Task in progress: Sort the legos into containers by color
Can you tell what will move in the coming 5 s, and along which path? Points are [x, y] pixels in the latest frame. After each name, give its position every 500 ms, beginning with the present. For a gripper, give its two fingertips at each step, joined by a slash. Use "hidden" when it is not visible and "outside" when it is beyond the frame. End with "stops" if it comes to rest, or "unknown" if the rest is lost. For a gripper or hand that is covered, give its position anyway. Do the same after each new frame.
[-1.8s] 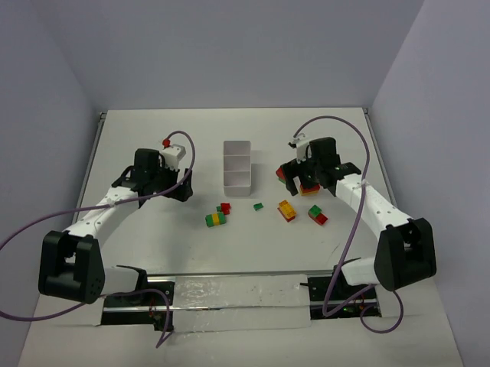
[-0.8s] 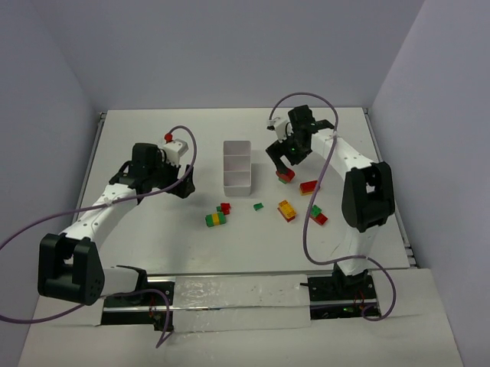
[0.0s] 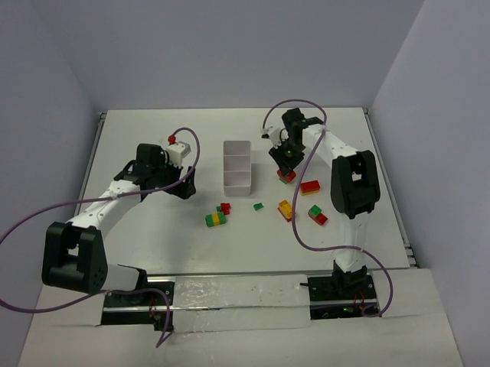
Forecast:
red rounded lego brick: [286, 174] [287, 149] [269, 158] [258, 162] [254, 163] [256, 164] [282, 148] [293, 146] [294, 147] [284, 138] [257, 140]
green square lego brick: [284, 180] [279, 154] [261, 162] [249, 166] [244, 165] [242, 167] hidden hidden hidden [240, 182] [240, 182]
robot's left gripper: [176, 182]/[195, 191] [185, 166]/[202, 174] [217, 150]/[230, 163] [236, 155]/[248, 171] [244, 160]/[251, 172] [243, 166]/[247, 174] [222, 173]/[230, 176] [225, 176]/[234, 177] [227, 171]/[239, 172] [223, 163]/[246, 165] [157, 130]/[183, 128]
robot's right gripper: [284, 176]/[288, 171] [284, 150]/[290, 147] [262, 160]/[264, 164] [258, 157]/[258, 162] [255, 159]/[255, 164] [257, 159]/[258, 164] [289, 137]/[291, 142] [293, 144]/[297, 147] [293, 145]/[297, 149] [286, 138]/[291, 140] [238, 137]/[245, 132]

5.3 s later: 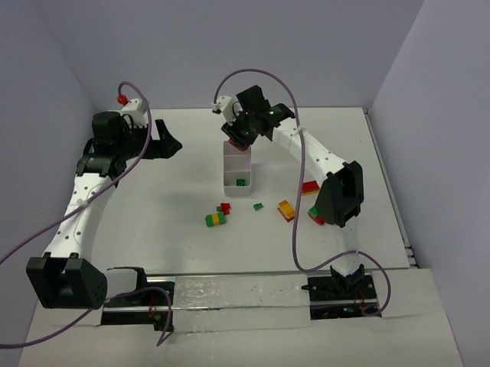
red rectangular lego brick: [309, 186] [309, 186] [309, 186] [309, 186] [309, 186] [309, 186] [310, 186] [307, 170] [290, 142] [263, 157] [250, 172]
yellow flat lego plate: [310, 190] [310, 190] [310, 190] [310, 190] [310, 190] [310, 190] [310, 190] [305, 174] [285, 144] [255, 159] [242, 175]
robot's left gripper: [160, 144]/[181, 144] [168, 149]/[187, 150] [167, 148]/[185, 150] [168, 149]/[186, 150] [173, 154]/[190, 157] [178, 159]/[194, 164] [178, 160]/[194, 164] [177, 160]/[194, 164] [201, 144]/[213, 156] [234, 153]/[238, 168] [241, 161]/[242, 171]
robot's right gripper: [236, 145]/[241, 138] [241, 147]/[244, 139] [239, 150]/[242, 137] [249, 154]/[255, 133] [313, 180]/[316, 164] [309, 190]/[310, 175] [307, 195]/[307, 181] [309, 189]/[309, 182] [284, 142]/[288, 134] [247, 170]/[248, 164] [245, 173]/[246, 166]

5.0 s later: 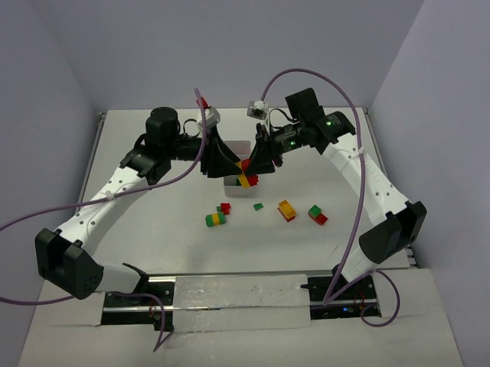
red rectangular lego brick: [250, 172] [252, 172] [269, 157] [279, 135] [282, 128] [269, 130] [255, 133] hidden hidden [237, 151] [238, 153]
yellow flat lego plate: [242, 175] [244, 175] [226, 170] [231, 162] [233, 163] [235, 169] stops
robot's left gripper: [241, 161]/[242, 171] [241, 163]/[242, 170] [221, 159]/[225, 164] [226, 152]/[234, 155] [227, 151]/[235, 153] [218, 148]/[241, 153] [155, 121]/[181, 116] [157, 131]/[181, 126] [158, 133]/[181, 127] stops
robot's right gripper: [245, 173]/[246, 166] [247, 172]/[248, 165] [265, 156]/[268, 151] [274, 132]/[282, 129] [280, 124]/[288, 123] [269, 124]/[278, 124] [241, 131]/[251, 130] [239, 130]/[248, 129] [238, 135]/[248, 135] [233, 136]/[252, 135] [237, 139]/[258, 134]

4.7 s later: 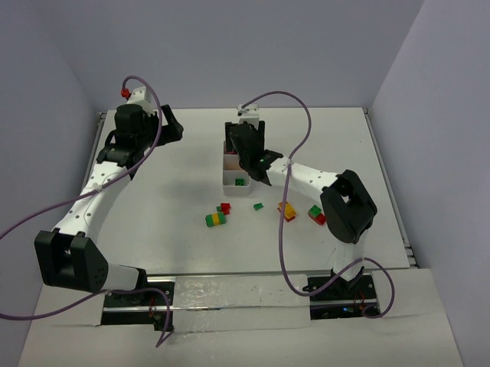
yellow curved lego brick: [286, 209] [286, 209] [286, 209] [285, 210] [271, 192] [254, 171] [244, 181] [244, 183] [267, 159] [279, 147] [282, 145]
red flat lego plate: [287, 213] [287, 213] [287, 213] [285, 215] [267, 195] [245, 173] [235, 185] [234, 187] [222, 174] [230, 146] [231, 143]
robot's left gripper: [158, 133]/[182, 127] [165, 136]/[189, 138] [167, 142]/[190, 145] [168, 145]/[191, 148] [173, 149]/[194, 153] [215, 170]/[221, 179] [231, 176]/[232, 186] [234, 180]/[234, 183] [218, 170]/[221, 173] [222, 138]/[230, 141] [221, 135]/[229, 137]
robot's right gripper: [233, 137]/[253, 136] [269, 141]/[294, 132] [278, 213]/[295, 200] [280, 218]/[293, 209] [280, 209]/[287, 204] [248, 175]/[252, 170] [240, 187]/[242, 182] [239, 188]/[240, 183] [262, 161]/[265, 158] [275, 149]/[282, 147] [279, 143]/[286, 142]

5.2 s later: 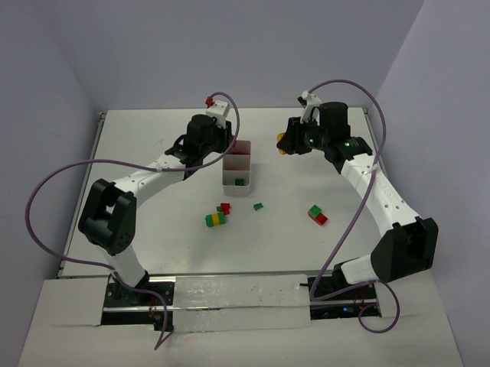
yellow curved lego brick: [283, 144] [279, 145] [273, 148] hidden hidden hidden [237, 167] stops
robot's left gripper: [225, 136]/[233, 139] [224, 137]/[239, 141] [193, 116]/[216, 116] [146, 128]/[168, 122] [148, 132]/[169, 125] [146, 133]/[166, 125] [146, 133]/[166, 125] [144, 131]/[165, 125] [144, 135]/[166, 131] [147, 136]/[170, 133] [148, 137]/[170, 134]
robot's right gripper: [278, 144]/[286, 143] [275, 146]/[283, 144] [257, 156]/[265, 151] [234, 164]/[238, 156] [234, 163]/[237, 154] [236, 167]/[238, 157] [235, 169]/[240, 150] [277, 171]/[293, 149] [306, 224]/[321, 207] [310, 217]/[322, 207] [311, 213]/[317, 207]

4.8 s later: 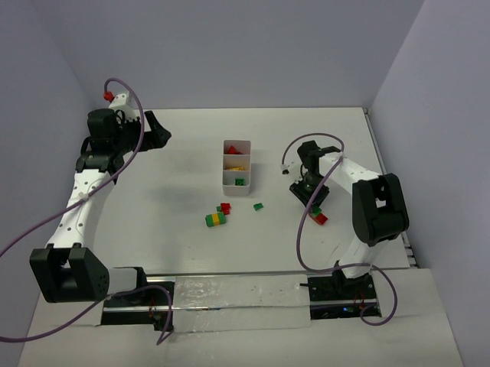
green square lego brick: [315, 211] [315, 209] [271, 164] [245, 172] [244, 173] [244, 173] [258, 162] [275, 152] [281, 148] stops
red long lego brick: [318, 217] [318, 216] [270, 171] [242, 180] [241, 181] [241, 181] [233, 184] [221, 162] [230, 146] [237, 146] [240, 150]
robot's left gripper: [147, 137]/[170, 133] [148, 137]/[171, 134] [189, 145]/[202, 150] [231, 167]/[234, 177] [235, 169]/[237, 175] [238, 173]/[238, 179] [236, 175]/[237, 179] [214, 154]/[220, 156] [225, 140]/[233, 140] [232, 141]/[240, 142] [229, 141]/[249, 142]
robot's right gripper: [310, 212]/[317, 206] [312, 211]/[318, 206] [270, 160]/[274, 156] [242, 172]/[243, 168] [242, 172]/[244, 168] [242, 173]/[243, 169] [246, 169]/[248, 165] [274, 151]/[278, 147] [280, 146]/[286, 143] stops

